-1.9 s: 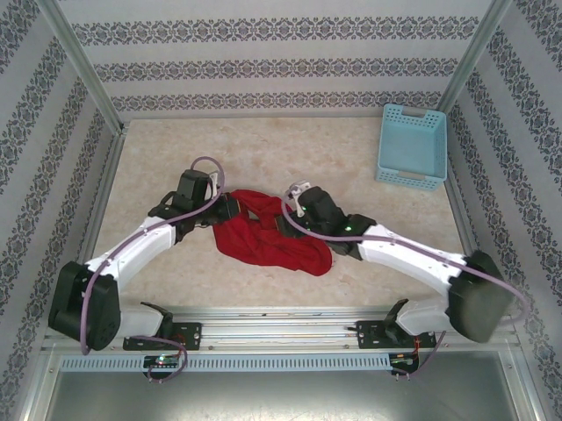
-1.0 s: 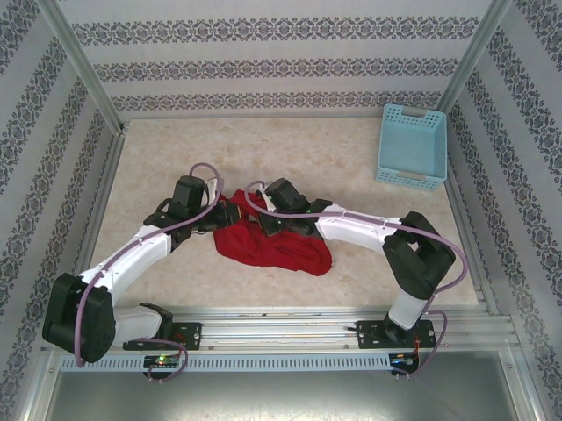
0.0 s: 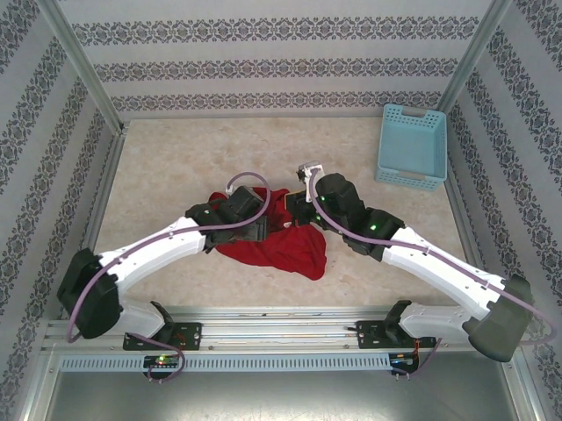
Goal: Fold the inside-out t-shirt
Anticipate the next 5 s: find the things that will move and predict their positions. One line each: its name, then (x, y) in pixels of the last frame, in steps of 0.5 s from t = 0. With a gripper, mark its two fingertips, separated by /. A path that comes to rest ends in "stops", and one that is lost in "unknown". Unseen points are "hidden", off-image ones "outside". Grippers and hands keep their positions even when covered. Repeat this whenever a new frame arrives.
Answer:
red t-shirt: (271, 230) (275, 229) (283, 223) (289, 219) (288, 219) (289, 214) (295, 198) (299, 190) (294, 185) (287, 202) (280, 219)
robot's left gripper: (236, 225)/(261, 227) (245, 227)/(254, 227) (246, 163)/(252, 163) (257, 205)/(276, 208) (272, 227)/(288, 228) (285, 227)/(287, 227) (260, 105)/(260, 105) (245, 184)/(245, 184) (227, 176)/(227, 176) (207, 206)/(225, 205) (233, 215)/(253, 215)
robot's right gripper: (286, 197)/(287, 197) (304, 193)/(304, 193) (320, 168)/(320, 168) (313, 203)/(314, 203) (318, 203)/(319, 203) (323, 205)/(324, 205) (365, 141)/(366, 141) (326, 176)/(326, 176) (316, 153)/(317, 153) (263, 176)/(263, 176) (271, 185)/(288, 182)

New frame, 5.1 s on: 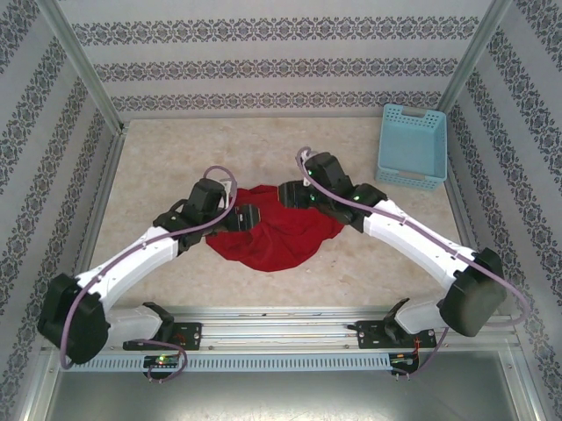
robot's left gripper: (235, 216)/(256, 215) (241, 227)/(255, 225) (239, 227)/(239, 227) (217, 228)/(225, 227) (237, 215)/(260, 216) (258, 211)/(265, 212) (261, 209)/(261, 209) (261, 222)/(261, 222) (252, 223)/(252, 223) (251, 221)/(251, 221) (242, 217)/(242, 217)
robot's right gripper: (282, 192)/(300, 189) (275, 225)/(293, 218) (296, 196)/(296, 196) (294, 202)/(294, 202) (278, 181)/(279, 181) (284, 182)/(284, 182) (292, 185)/(298, 185) (279, 220)/(289, 217) (273, 232)/(286, 223) (262, 227)/(272, 218) (268, 217)/(268, 217)

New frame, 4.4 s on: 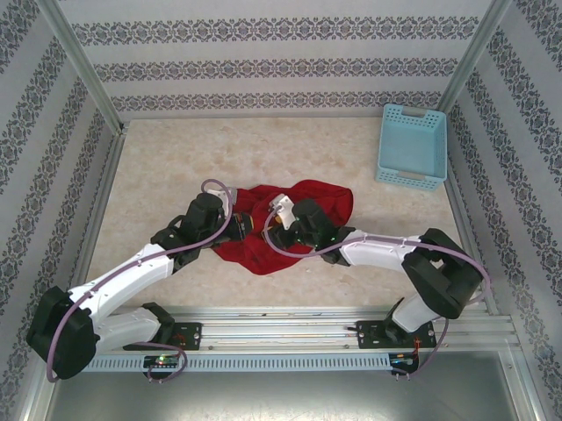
robot's left gripper: (251, 221)/(251, 221) (244, 216)/(244, 216) (240, 214)/(242, 214) (222, 229)/(237, 229) (250, 226)/(276, 236) (252, 224)/(257, 226) (260, 223)/(261, 223) (251, 230)/(252, 230) (252, 232)/(253, 232) (252, 231)/(253, 231) (241, 230)/(256, 232)
robot's right gripper: (264, 231)/(276, 220) (266, 217)/(266, 217) (263, 215)/(263, 214) (270, 220)/(281, 215) (295, 230)/(311, 231) (286, 230)/(303, 231) (266, 235)/(281, 233) (268, 244)/(278, 236) (251, 244)/(256, 238) (260, 235)/(260, 235) (277, 231)/(278, 230)

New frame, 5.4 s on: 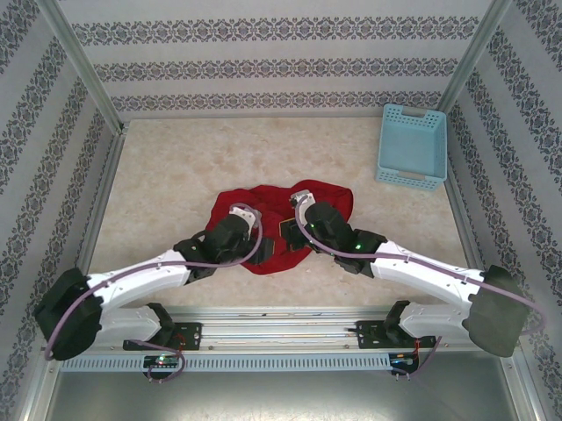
robot's left gripper: (254, 239)/(271, 244) (252, 234)/(252, 234) (258, 233)/(258, 233) (256, 233)/(256, 233) (257, 232)/(257, 232) (251, 232)/(251, 232) (255, 227)/(255, 227) (256, 232)/(256, 232) (243, 231)/(253, 234) (257, 224)/(273, 227) (267, 225)/(283, 227)
robot's right gripper: (281, 225)/(282, 225) (306, 223)/(307, 223) (314, 221)/(328, 218) (303, 250)/(320, 246) (303, 258)/(318, 255) (313, 225)/(314, 225) (318, 226)/(318, 226) (296, 197)/(305, 195) (307, 212)/(318, 210) (288, 221)/(309, 216) (294, 219)/(305, 217)

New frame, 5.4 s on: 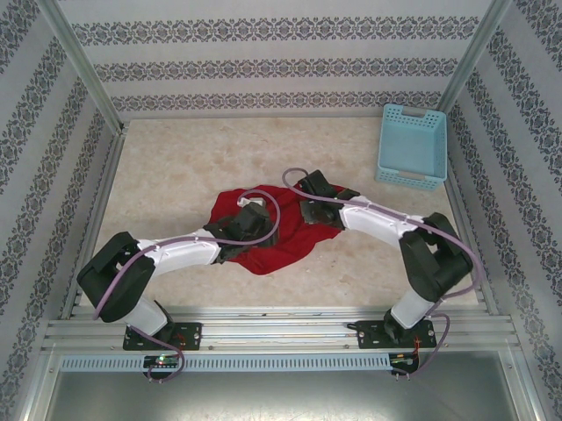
robot's left gripper: (258, 230)/(273, 230) (253, 231)/(268, 231) (249, 235)/(264, 235) (241, 240)/(256, 240) stops
robot's right gripper: (309, 211)/(316, 210) (296, 216)/(303, 215) (283, 215)/(290, 214) (287, 203)/(293, 202) (294, 211)/(301, 210) (281, 212)/(293, 209) (290, 215)/(303, 213) (295, 212)/(303, 211) (289, 212)/(299, 211) (297, 213)/(297, 213) (325, 230)/(327, 230)

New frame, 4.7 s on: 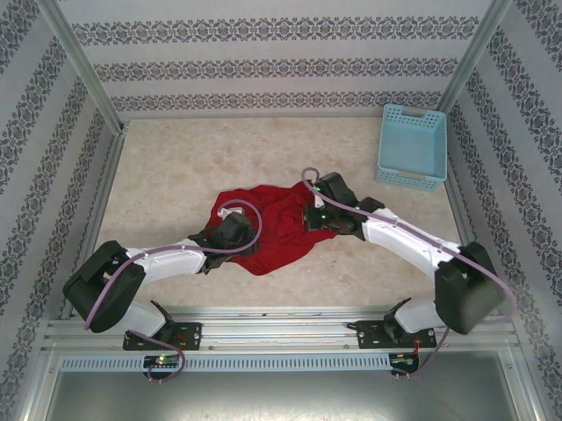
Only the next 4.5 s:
red t-shirt: (278, 223) (278, 223) (278, 223) (280, 225) (280, 225) (280, 225) (271, 222) (263, 217) (264, 209) (270, 199)
robot's left gripper: (237, 239)/(253, 238) (239, 238)/(255, 237) (239, 238)/(254, 237) (238, 238)/(254, 237) (231, 228)/(253, 228) (242, 220)/(262, 219) (259, 225)/(260, 225) (249, 234)/(267, 236) (187, 229)/(212, 220) (214, 220)/(218, 219)
robot's right gripper: (306, 217)/(307, 217) (324, 228)/(339, 229) (310, 225)/(330, 224) (350, 248)/(351, 248) (325, 236)/(352, 236) (323, 237)/(333, 236) (314, 221)/(315, 221) (298, 187)/(312, 187) (262, 237)/(287, 229) (282, 227)/(286, 227)

